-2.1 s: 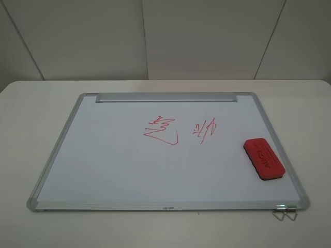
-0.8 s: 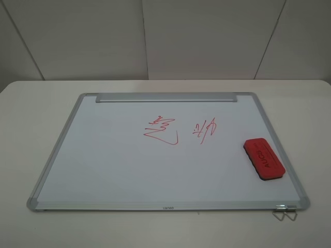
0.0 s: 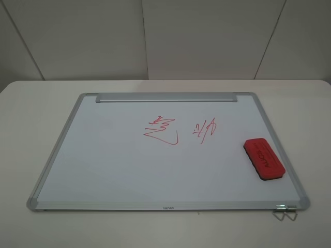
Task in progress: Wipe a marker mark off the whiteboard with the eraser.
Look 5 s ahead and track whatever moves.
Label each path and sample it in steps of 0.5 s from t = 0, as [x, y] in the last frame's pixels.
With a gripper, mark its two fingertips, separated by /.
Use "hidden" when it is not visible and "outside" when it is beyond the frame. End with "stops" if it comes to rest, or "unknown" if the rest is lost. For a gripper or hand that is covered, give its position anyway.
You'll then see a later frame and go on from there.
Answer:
red whiteboard eraser: [264, 159] [264, 159] [264, 159] [264, 159] [264, 159] [264, 159] [262, 155] [247, 136] [222, 125] [184, 127] [145, 130]
black robot gripper: outside [293, 149]/[330, 146] [248, 140]/[287, 134] [247, 149]/[283, 143] [250, 154]/[283, 148] [251, 157]/[279, 151] [249, 156]/[273, 150] [234, 137]/[257, 130] [210, 127]/[231, 119] [172, 130]/[192, 121] [134, 133]/[153, 123]

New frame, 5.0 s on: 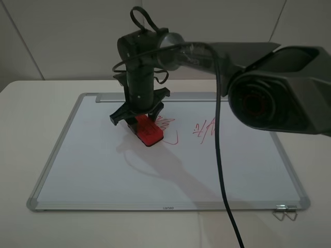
red whiteboard eraser: [145, 130] [156, 122] [173, 114] [148, 128] [144, 133] [158, 138] [177, 143] [173, 131] [166, 130] [158, 139] [175, 134]
black robot gripper: [134, 133]/[153, 123] [146, 125]/[163, 117] [163, 117]/[179, 109] [137, 131]/[154, 122] [133, 137]/[150, 126] [148, 142]/[165, 130] [167, 147]/[184, 135] [163, 134]/[180, 124] [156, 133]/[173, 123] [147, 143]/[165, 132] [163, 136]/[183, 127]

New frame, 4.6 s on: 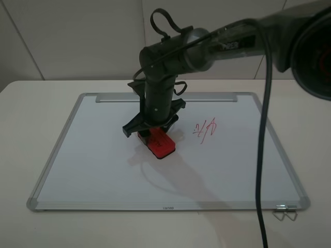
red whiteboard eraser: [156, 141] [179, 132] [215, 138] [261, 155] [266, 164] [263, 166] stops
black robot gripper: [145, 145]/[164, 133] [167, 134]/[188, 125] [201, 138]/[226, 131] [246, 154]/[273, 149] [253, 161]/[281, 157] [249, 158]/[283, 154] outside outside outside outside outside

